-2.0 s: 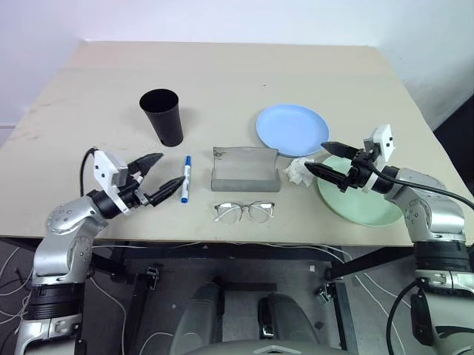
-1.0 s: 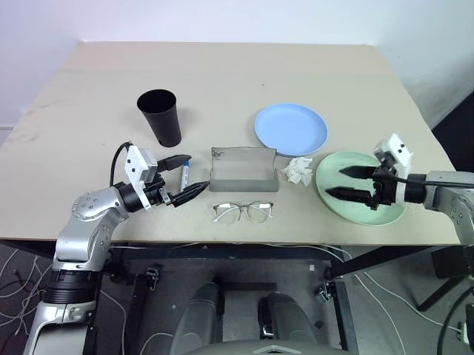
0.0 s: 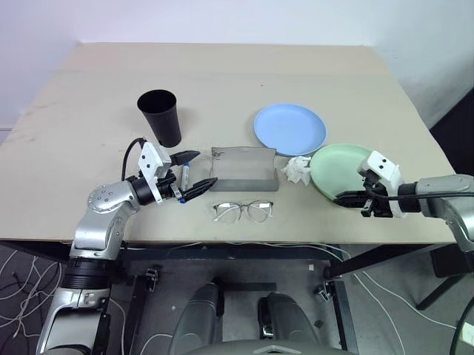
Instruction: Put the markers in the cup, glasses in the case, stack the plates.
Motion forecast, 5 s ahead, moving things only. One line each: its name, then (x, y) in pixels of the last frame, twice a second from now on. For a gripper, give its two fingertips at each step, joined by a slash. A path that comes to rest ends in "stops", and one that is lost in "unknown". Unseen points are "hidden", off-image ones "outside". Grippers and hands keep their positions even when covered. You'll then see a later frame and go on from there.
green plate: (350, 175) (373, 146) (322, 108) (297, 119) (290, 126) stops
crumpled white tissue: (298, 171) (298, 171) (298, 171) (298, 171) (298, 171) (298, 171) (298, 171) (301, 153) (304, 123) (295, 108) (285, 124)
left gripper: (200, 152)/(218, 178) (199, 149)/(216, 175) (194, 149)/(212, 175) (186, 148)/(206, 173) (183, 144)/(205, 170) (184, 143)/(205, 169) (184, 142)/(205, 167) (183, 141)/(203, 167) (180, 142)/(200, 167) (177, 143)/(198, 169) (174, 148)/(196, 172)
right gripper: (335, 196)/(333, 201) (363, 158)/(358, 162) (313, 129)/(309, 134) (286, 138)/(283, 142) (282, 145)/(278, 152) (292, 148)/(283, 161) (302, 151)/(288, 170) (300, 141)/(288, 156) (300, 119)/(293, 127) (291, 112)/(287, 114) (292, 111)/(277, 123)

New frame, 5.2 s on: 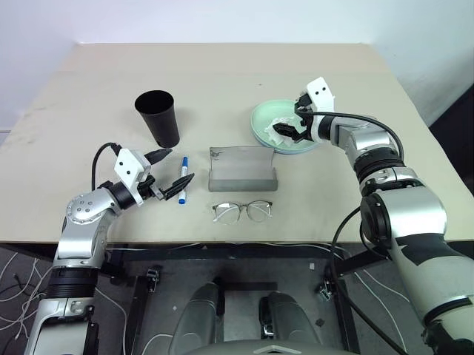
eyeglasses: (243, 212) (243, 212) (243, 212) (243, 212) (243, 213) (243, 210) (243, 197) (242, 180) (241, 171) (241, 175) (241, 178)
left gripper: (173, 149)/(195, 174) (171, 150)/(193, 174) (173, 150)/(195, 174) (178, 151)/(199, 175) (178, 150)/(200, 175) (177, 151)/(199, 176) (173, 154)/(195, 179) (163, 157)/(187, 181) (156, 160)/(181, 183) (156, 157)/(181, 181) (157, 156)/(182, 180)
right gripper: (293, 110)/(273, 126) (269, 129)/(259, 148) (244, 177)/(248, 201) (241, 201)/(247, 224) (240, 206)/(244, 222) (240, 205)/(242, 212) (240, 192)/(242, 196) (239, 177)/(240, 181) (238, 168)/(238, 172) (237, 171)/(238, 176) (235, 168)/(236, 177)

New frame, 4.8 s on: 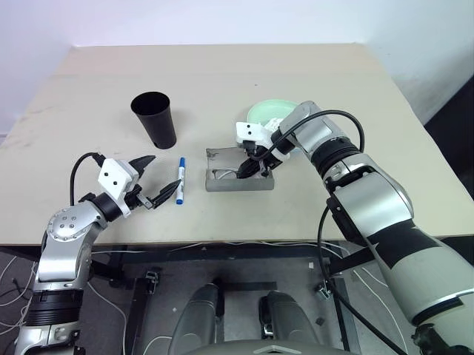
grey glasses case: (240, 169) (241, 173) (241, 174) (241, 174) (241, 174) (241, 177) (240, 185) stops
left gripper: (156, 156)/(181, 180) (157, 156)/(182, 180) (158, 156)/(183, 180) (159, 156)/(184, 180) (159, 158)/(183, 182) (156, 160)/(180, 184) (156, 160)/(179, 184) (155, 157)/(179, 181) (127, 155)/(158, 172) (118, 171)/(149, 180) (116, 180)/(145, 187)
right gripper: (236, 173)/(237, 177) (234, 160)/(234, 176) (232, 142)/(231, 158) (236, 130)/(234, 133) (244, 141)/(244, 145) (244, 150)/(242, 154) (238, 167)/(237, 171) (230, 180)/(229, 183) (220, 180)/(219, 184) (221, 160)/(220, 163) (233, 152)/(233, 155)

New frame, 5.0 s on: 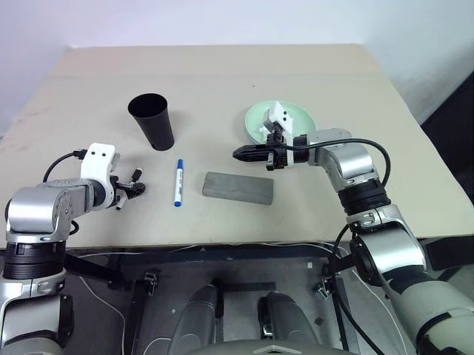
green plate: (282, 126) (273, 125) (275, 125) (285, 125) stops
black-capped marker: (130, 189) (125, 194) (90, 182) (65, 67) (105, 55) (127, 63) (137, 70) (146, 95) (154, 122) stops
blue-capped marker: (181, 180) (172, 185) (174, 183) (182, 180) stops
left gripper: (116, 180)/(145, 187) (122, 189)/(131, 190) (88, 177)/(96, 178) (59, 61)/(70, 61) (100, 50)/(110, 50) (123, 58)/(131, 58) (134, 66)/(141, 67) (133, 71)/(151, 74) (110, 67)/(146, 72) (91, 77)/(132, 79) (148, 148)/(185, 151)
right gripper: (233, 152)/(233, 155) (236, 152)/(236, 155) (238, 152)/(237, 155) (229, 137)/(228, 141) (237, 121)/(230, 136) (248, 111)/(234, 137) (252, 114)/(238, 139) (255, 112)/(240, 138) (257, 114)/(242, 139) (260, 116)/(246, 141) (265, 113)/(251, 138)

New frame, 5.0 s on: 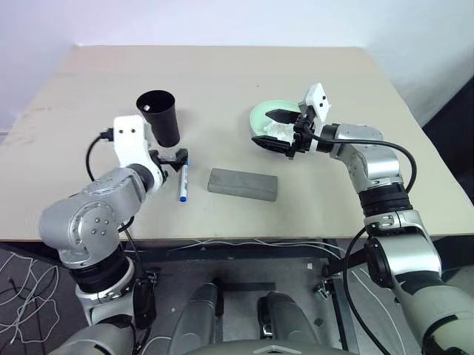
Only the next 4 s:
blue-capped marker: (182, 180) (182, 180) (185, 178) (183, 175) (184, 143) (174, 44) (147, 32) (148, 53) (150, 70)
left gripper: (148, 148)/(185, 151) (161, 181)/(193, 183) (167, 184)/(193, 186) (178, 179)/(187, 180) (179, 147)/(187, 149) (169, 51)/(180, 53) (142, 34)/(153, 36) (144, 56)/(153, 58) (147, 74)/(156, 75)
right gripper: (265, 113)/(251, 138) (267, 112)/(252, 138) (270, 112)/(255, 137) (273, 112)/(257, 137) (274, 114)/(258, 139) (273, 117)/(258, 142) (273, 119)/(257, 143) (276, 119)/(259, 143) (278, 120)/(261, 144)

